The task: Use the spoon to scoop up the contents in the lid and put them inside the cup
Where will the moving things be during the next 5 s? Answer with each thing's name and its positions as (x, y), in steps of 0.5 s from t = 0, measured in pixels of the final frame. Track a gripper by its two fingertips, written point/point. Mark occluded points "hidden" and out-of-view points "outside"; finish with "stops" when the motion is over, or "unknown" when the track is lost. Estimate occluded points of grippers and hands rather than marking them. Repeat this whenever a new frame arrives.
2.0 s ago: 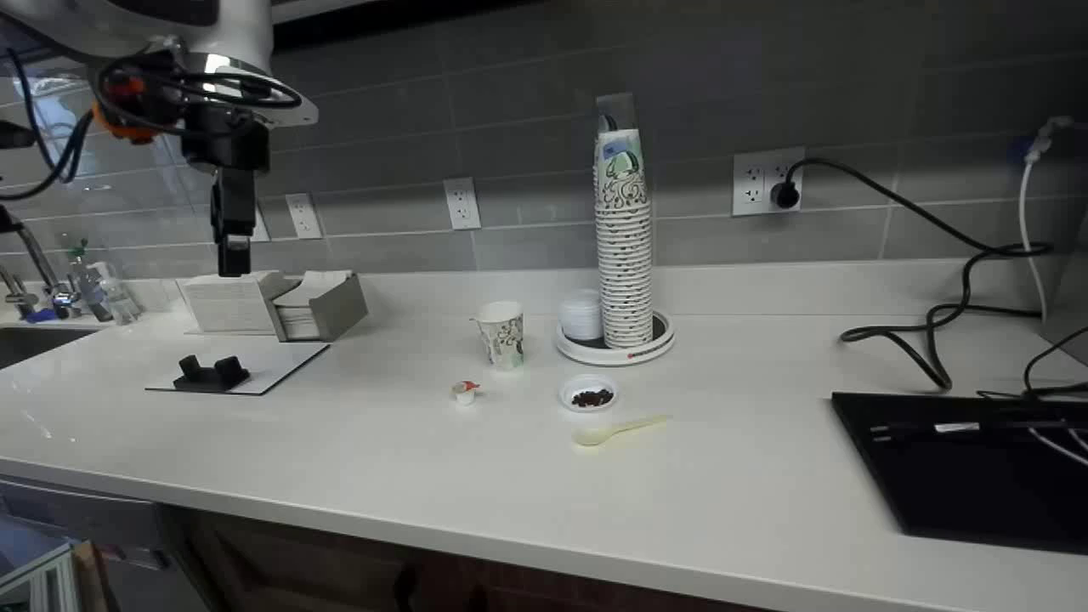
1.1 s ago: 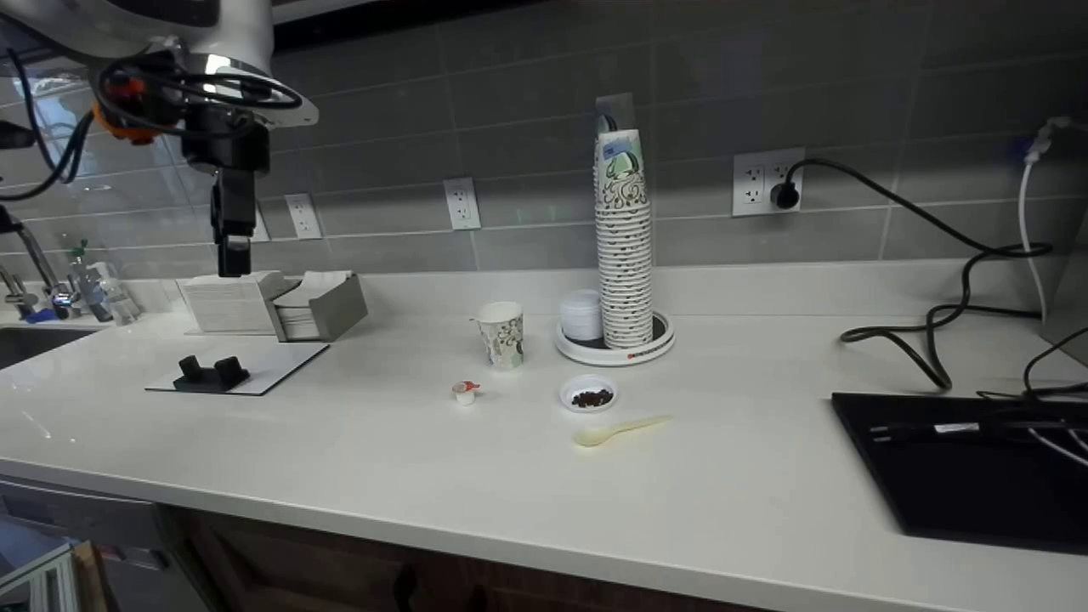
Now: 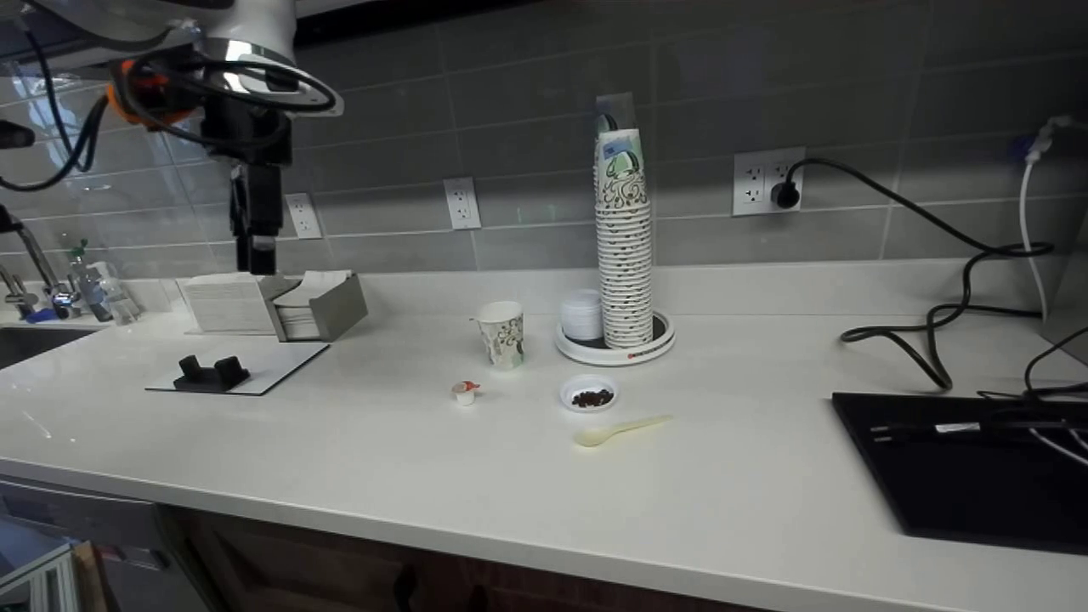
gripper: (266, 274)/(254, 271) (408, 326)/(378, 296) (532, 354)/(486, 323) (537, 350)/(491, 320) (548, 391)/(518, 349) (591, 416)/(564, 372) (627, 449)/(601, 401) (626, 438)/(606, 395) (628, 436)/(608, 393) (633, 440)/(613, 397) (632, 448)/(619, 419)

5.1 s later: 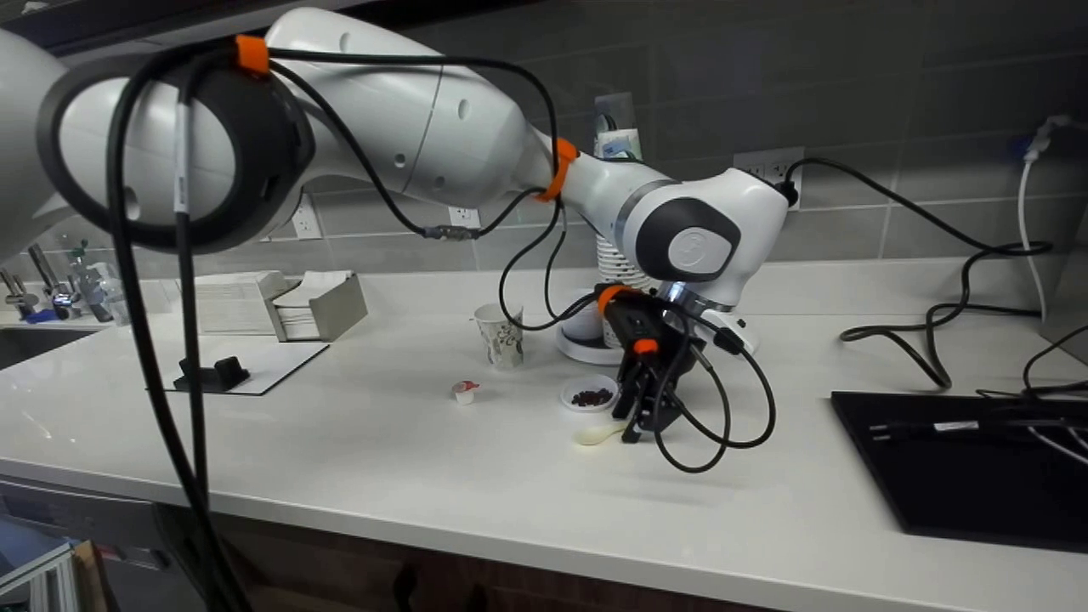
cream plastic spoon: (617, 430) (618, 424) (629, 386) (627, 361) (617, 365) stops
gripper: (630, 445)/(619, 422) (623, 434)/(620, 428) (637, 395)/(634, 389) (633, 364)/(631, 360) (624, 373)/(622, 369) (623, 368)/(622, 364) (624, 370)/(622, 366) (635, 363)/(634, 359) (631, 374)/(630, 370) (637, 368)/(636, 365) (626, 372)/(625, 368)

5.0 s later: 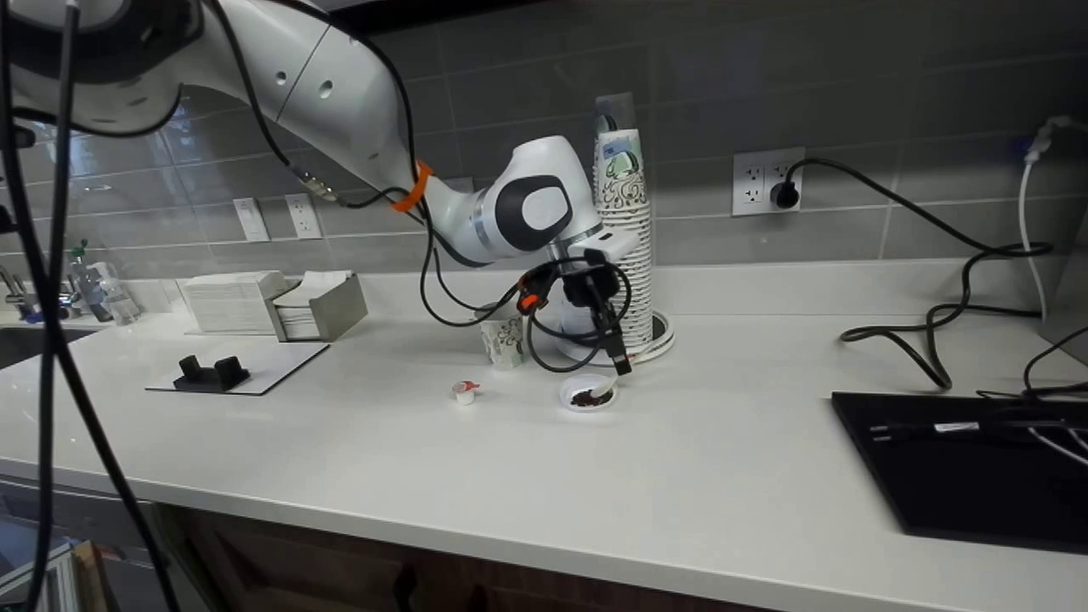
cream plastic spoon: (619, 372) (614, 374) (609, 372) (604, 371) (592, 371) (573, 375) (557, 381) (543, 387) (529, 392) (528, 391) (524, 373)
white lid with coffee beans: (588, 394) (587, 393) (584, 390) (582, 388) (570, 385) (551, 388) (535, 394) (520, 400) (504, 404) stops
gripper: (626, 372)/(625, 368) (620, 374)/(619, 371) (615, 372)/(614, 369) (612, 365)/(610, 363) (598, 365)/(596, 363) (580, 373)/(577, 371) (564, 383)/(561, 381) (546, 390)/(542, 387) (533, 395)/(529, 392) (534, 395)/(531, 391) (529, 379)/(527, 376)

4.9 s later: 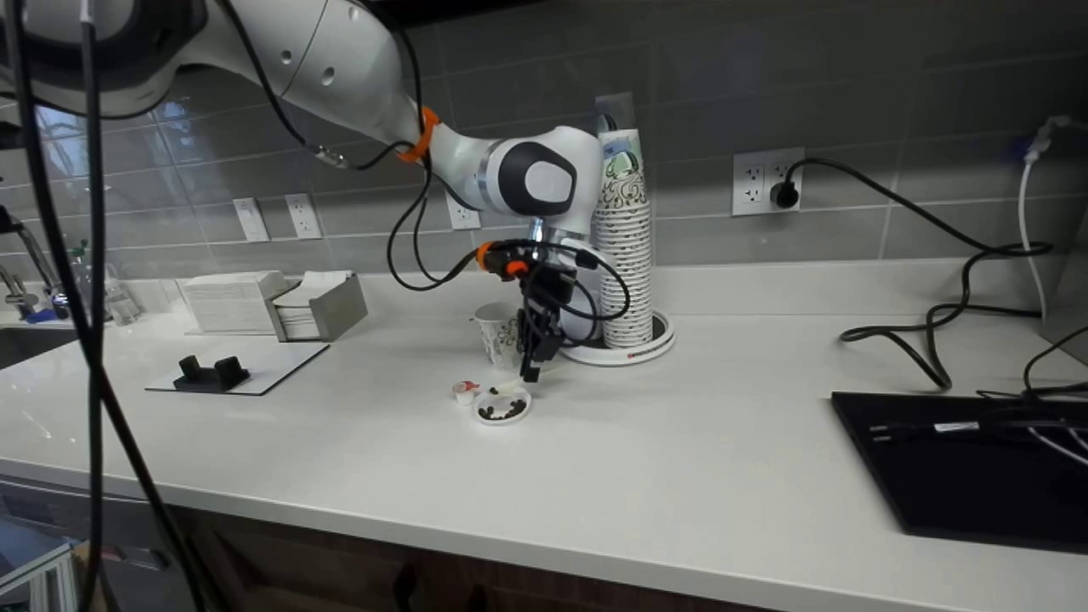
cream plastic spoon: (525, 379) (517, 336) (522, 304) (534, 299) (525, 300) (520, 298) (525, 299) (528, 297) (524, 286) (520, 272) (518, 271)
gripper: (532, 383)/(529, 380) (521, 340)/(520, 338) (519, 308)/(520, 305) (536, 303)/(538, 300) (523, 300)/(526, 297) (521, 300)/(523, 297) (531, 305)/(531, 302) (534, 299)/(534, 295) (527, 286)/(526, 283) (522, 270)/(520, 267) (516, 268)/(514, 266)

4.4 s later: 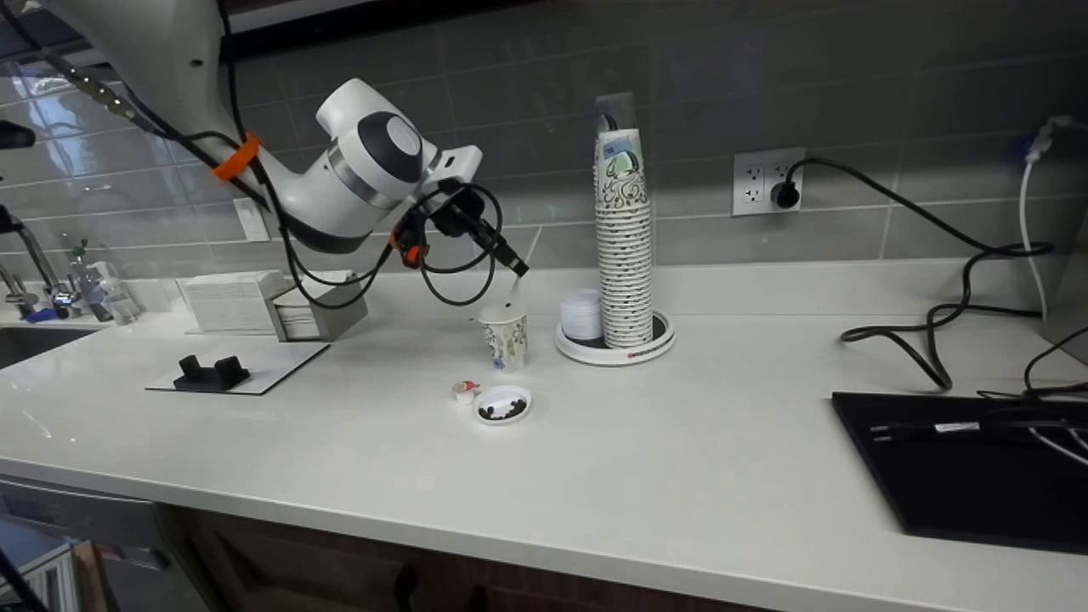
cream plastic spoon: (520, 272) (519, 271) (517, 270) (517, 264) (509, 268) (510, 264) (508, 249) (514, 262) (527, 297) (534, 325) (519, 324)
gripper: (523, 271)/(521, 269) (517, 268)/(514, 266) (520, 270)/(517, 267) (520, 262)/(517, 260) (508, 267)/(505, 266) (510, 266)/(507, 265) (509, 245)/(505, 244) (509, 262)/(506, 260) (528, 288)/(526, 283) (540, 328)/(540, 321) (534, 329)/(534, 322)

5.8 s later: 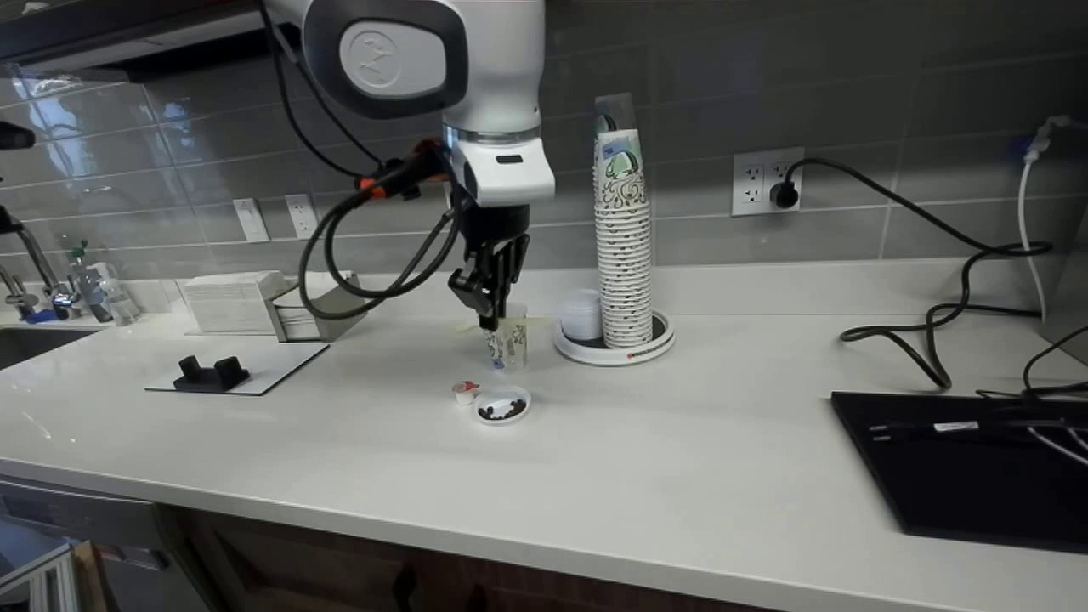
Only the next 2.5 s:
cream plastic spoon: (495, 323) (532, 374) (588, 430) (607, 435) stops
gripper: (492, 329)/(497, 324) (528, 381)/(535, 375) (587, 437)/(593, 432) (606, 429)/(628, 410) (566, 372)/(588, 347) (486, 336)/(501, 328)

